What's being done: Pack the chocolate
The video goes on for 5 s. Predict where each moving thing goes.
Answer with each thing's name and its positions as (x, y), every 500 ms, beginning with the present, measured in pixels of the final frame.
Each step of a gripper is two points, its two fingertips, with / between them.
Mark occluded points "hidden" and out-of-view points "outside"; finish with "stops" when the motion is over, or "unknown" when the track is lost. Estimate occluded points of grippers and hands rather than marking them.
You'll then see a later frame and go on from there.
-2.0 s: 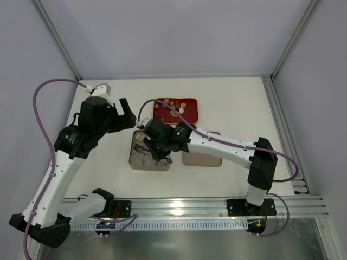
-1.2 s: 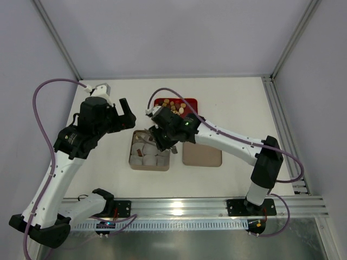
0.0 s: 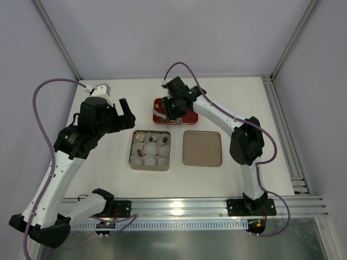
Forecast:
metal tongs: (166, 115) (167, 116) (169, 117) (170, 118) (171, 115) (169, 120) (166, 134) (163, 149) (164, 149) (164, 149) (180, 123)
brown rectangular chocolate: (162, 108) (162, 108) (162, 108) (162, 108) (162, 107) (158, 112) (153, 128) (147, 143) (149, 143) (153, 149) (153, 150)
robot's right gripper: (167, 120)/(174, 118) (167, 121)/(174, 119) (168, 123)/(174, 121) (171, 122)/(175, 121) (171, 120)/(175, 119) (173, 117)/(176, 116) (173, 126)/(176, 125) (166, 153)/(169, 151) (167, 153)/(170, 151) (167, 154)/(172, 151) (180, 128)/(186, 126)

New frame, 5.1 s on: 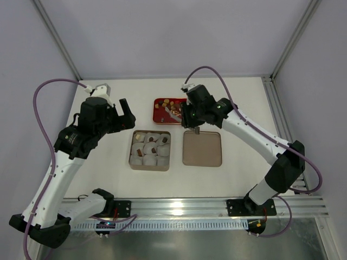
metal tongs: (182, 120) (190, 114) (190, 116) (190, 116) (190, 116) (190, 115) (191, 114) (190, 114) (178, 129) (177, 143) (177, 151)
white oval chocolate: hidden (181, 110) (181, 110) (182, 110) (182, 110) (182, 109) (182, 108) (179, 108) (163, 122) (161, 137) (161, 146)
robot's right gripper: (182, 125)/(189, 123) (189, 119)/(196, 118) (188, 118)/(195, 117) (188, 119)/(194, 118) (188, 120)/(194, 118) (189, 122)/(194, 121) (191, 117)/(196, 116) (191, 118)/(195, 117) (179, 138)/(184, 136) (180, 155)/(184, 152) (180, 157)/(184, 154)

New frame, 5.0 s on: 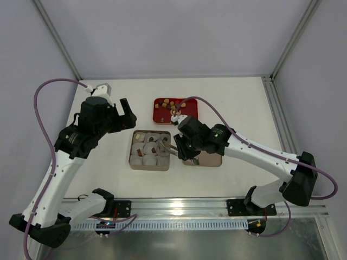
metal tongs: (177, 151) (178, 152) (178, 146) (187, 108) (191, 106) (188, 106) (187, 109) (187, 110) (187, 110) (188, 106) (185, 106)
brown oval chocolate: (177, 106) (177, 106) (177, 106) (177, 106) (177, 106) (177, 106) (177, 106) (177, 106) (177, 105) (178, 101) (173, 99)
robot's left gripper: (114, 121)/(135, 117) (114, 121)/(135, 117) (114, 121)/(135, 117) (116, 119)/(137, 115) (119, 116)/(140, 112) stops
robot's right gripper: (180, 157)/(184, 154) (180, 158)/(185, 155) (178, 150)/(185, 147) (187, 111)/(194, 110) (189, 109)/(195, 107) (186, 111)/(192, 110) (186, 112)/(191, 110) (186, 113)/(191, 111) (186, 114)/(190, 112) (187, 109)/(191, 108) (187, 109)/(191, 108)

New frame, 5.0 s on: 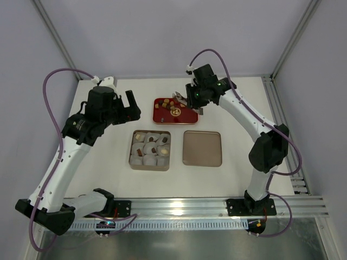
metal tongs: (187, 103) (161, 138) (156, 154) (154, 156) (154, 159) (153, 159) (153, 159) (153, 158) (158, 147) (204, 113) (233, 111)
brown oval chocolate: (176, 96) (143, 132) (137, 150) (135, 153) (135, 156) (136, 160) (136, 162) stops
robot's left gripper: (119, 115)/(140, 111) (118, 113)/(139, 109) (117, 113)/(138, 109) (116, 113)/(138, 109) (116, 113)/(138, 109) (116, 113)/(138, 109) (116, 113)/(138, 109) (116, 113)/(138, 109) (116, 113)/(138, 109) (118, 116)/(139, 112) (127, 132)/(146, 128)
robot's right gripper: (188, 108)/(192, 107) (164, 141)/(168, 139) (160, 157)/(163, 154) (157, 160)/(160, 157) (157, 163)/(161, 161) (156, 163)/(160, 160) (156, 164)/(161, 160) (156, 163)/(161, 160) (159, 155)/(163, 152) (206, 114)/(211, 115) (230, 115)/(236, 116)

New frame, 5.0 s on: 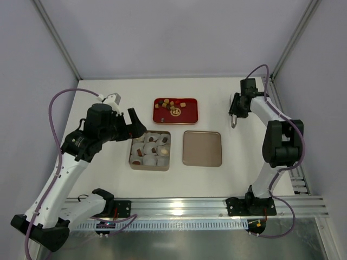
tan square lid: (202, 148) (202, 148) (202, 148) (202, 148) (202, 148) (201, 148) (200, 147) (202, 139) (200, 135) (199, 133) (196, 133)
robot's left gripper: (127, 132)/(146, 128) (128, 136)/(147, 133) (130, 137)/(148, 134) (133, 137)/(150, 133) (147, 141)/(165, 138) (150, 142)/(167, 140) (158, 143)/(175, 141) (169, 141)/(184, 139) (178, 138)/(192, 136) (191, 133)/(194, 132) (189, 133)/(190, 132)
robot's right gripper: (230, 115)/(236, 116) (229, 118)/(239, 121) (227, 118)/(241, 122) (224, 133)/(236, 137) (218, 149)/(226, 152) (217, 147)/(220, 148) (219, 148)/(219, 148) (223, 139)/(223, 139) (222, 136)/(222, 136) (218, 134)/(218, 134) (209, 134)/(218, 133)

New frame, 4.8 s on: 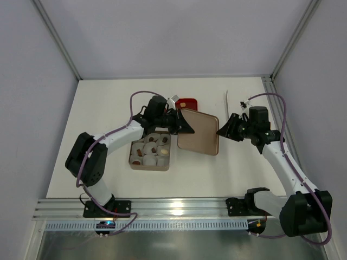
tan square lid: (198, 132) (190, 134) (186, 137) (185, 139) (188, 138) (193, 137) (193, 131) (180, 137) (174, 140) (172, 142) (171, 144)
tan box with paper cups: (150, 151) (150, 151) (150, 151) (150, 151) (150, 151) (150, 151) (150, 151) (149, 151) (160, 151) (168, 152) (170, 152)
brown rectangular chocolate: (139, 152) (139, 152) (139, 152) (139, 152) (139, 152) (139, 152) (139, 152) (138, 152) (150, 153) hidden hidden
brown oval chocolate: (136, 162) (136, 162) (136, 162) (136, 162) (136, 162) (136, 162) (136, 162) (134, 161) (147, 163) hidden hidden
robot's left gripper: (193, 132)/(194, 132) (183, 133)/(183, 132) (181, 137)/(181, 136) (179, 140)/(180, 139) (172, 144)/(181, 133) (157, 126)/(165, 116) (121, 134)/(125, 131) (125, 154)/(128, 151) (137, 152)/(140, 149) (144, 151)/(147, 148) (140, 151)/(147, 145)
robot's right gripper: (217, 133)/(221, 134) (192, 144)/(202, 136) (182, 154)/(188, 142) (182, 148)/(184, 143) (184, 143)/(184, 142) (192, 141)/(192, 140) (192, 131)/(193, 130) (181, 136)/(182, 136) (178, 137)/(178, 137) (177, 139)/(177, 139) (175, 140)/(175, 141)

